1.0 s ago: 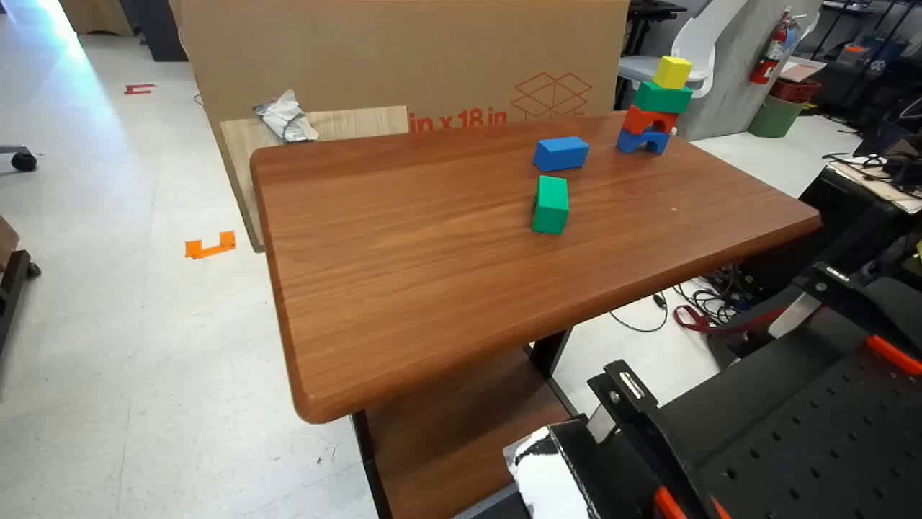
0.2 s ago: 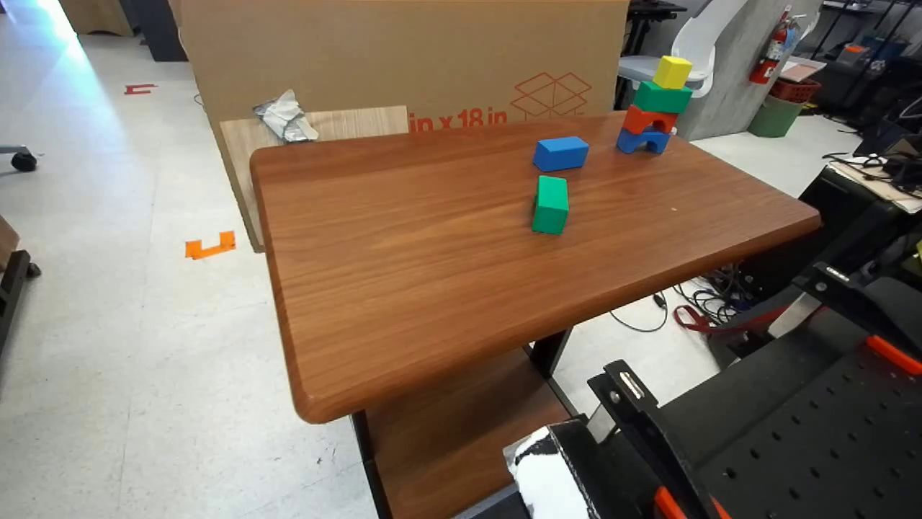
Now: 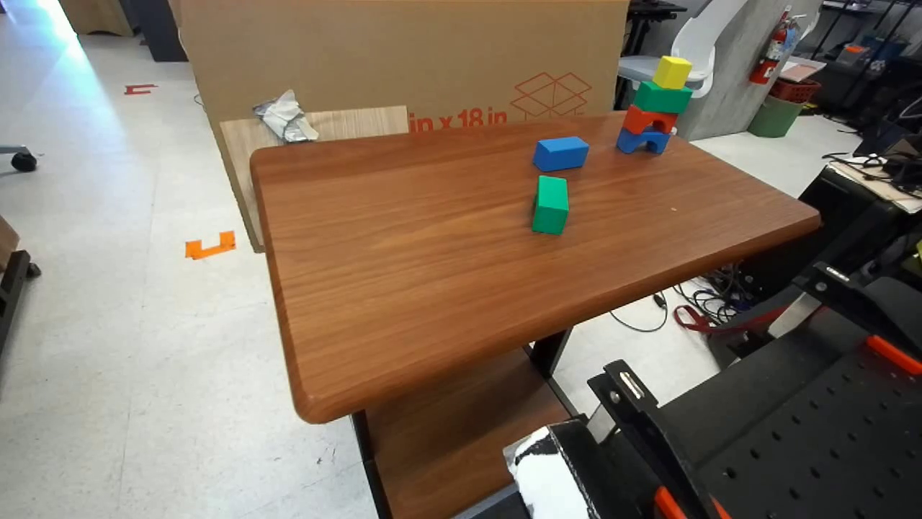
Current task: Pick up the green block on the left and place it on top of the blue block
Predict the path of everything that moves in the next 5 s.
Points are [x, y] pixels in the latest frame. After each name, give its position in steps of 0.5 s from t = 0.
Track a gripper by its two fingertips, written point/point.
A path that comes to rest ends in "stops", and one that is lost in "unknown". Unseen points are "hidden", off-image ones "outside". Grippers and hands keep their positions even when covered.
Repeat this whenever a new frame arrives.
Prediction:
green arch block: [550, 205] [550, 205] [550, 205] [550, 205] [550, 205] [550, 205] [550, 205] [544, 206] [563, 178] [594, 131] [602, 111]
gripper: outside outside [655, 72]/[663, 106] [600, 123]/[606, 162] [583, 151]/[599, 195] [570, 169]/[585, 215] [563, 179]/[568, 225] [544, 195]/[544, 228] [566, 174]/[560, 202] [607, 114]/[590, 132] [619, 112]/[595, 126]

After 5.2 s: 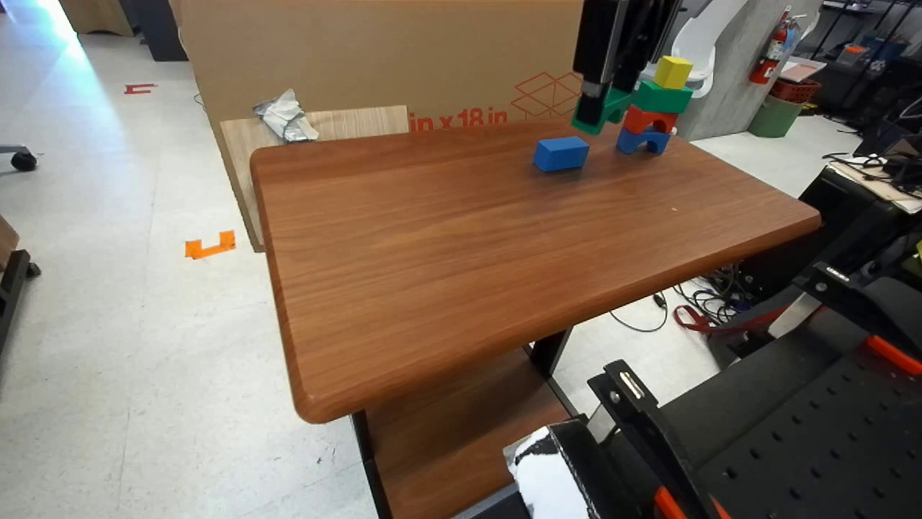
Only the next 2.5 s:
green arch block: [601, 110] [596, 111] [591, 112] [586, 114] [576, 122] [571, 131]
gripper: [614, 110]/[589, 124] [606, 124]/[578, 136] [602, 122]/[569, 130] [603, 118]/[567, 123] [593, 127]/[556, 131] [590, 136]/[551, 140]

